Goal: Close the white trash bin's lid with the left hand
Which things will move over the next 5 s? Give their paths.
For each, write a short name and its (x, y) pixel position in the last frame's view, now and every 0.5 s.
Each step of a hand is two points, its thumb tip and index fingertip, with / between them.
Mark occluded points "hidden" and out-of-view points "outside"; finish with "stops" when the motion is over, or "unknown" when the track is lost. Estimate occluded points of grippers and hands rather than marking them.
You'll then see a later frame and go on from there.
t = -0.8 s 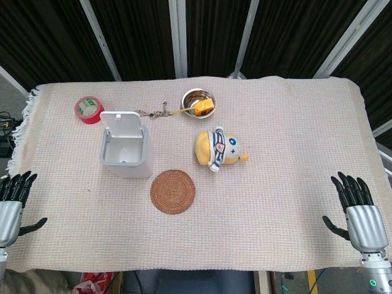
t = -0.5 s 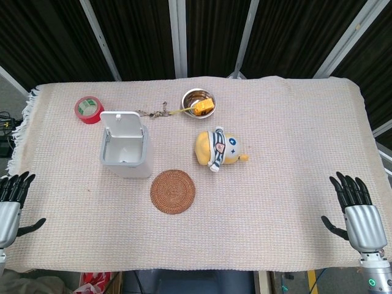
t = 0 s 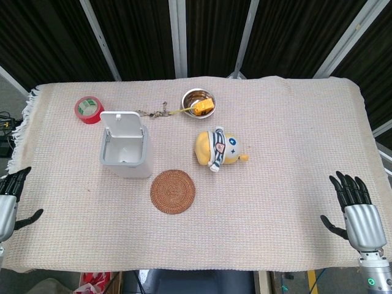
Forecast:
left robot hand: (42, 210)/(30, 168) (46, 154)/(46, 121) (78, 127)/(83, 102) (103, 120)/(111, 103) (110, 133)/(119, 118) (106, 153)/(117, 140) (104, 163)/(115, 150) (106, 165)/(117, 154) (107, 166)/(118, 155) (109, 159)/(119, 136) (76, 200)/(75, 152)
right robot hand: (322, 216)/(331, 176) (322, 216)/(331, 176) (322, 216)/(332, 175) (323, 216)/(334, 176) (323, 216)/(334, 177) (323, 217)/(334, 177) (322, 218)/(333, 178) (322, 219)/(333, 178) (323, 219)/(334, 178) (323, 219)/(334, 178) (328, 217)/(339, 178)

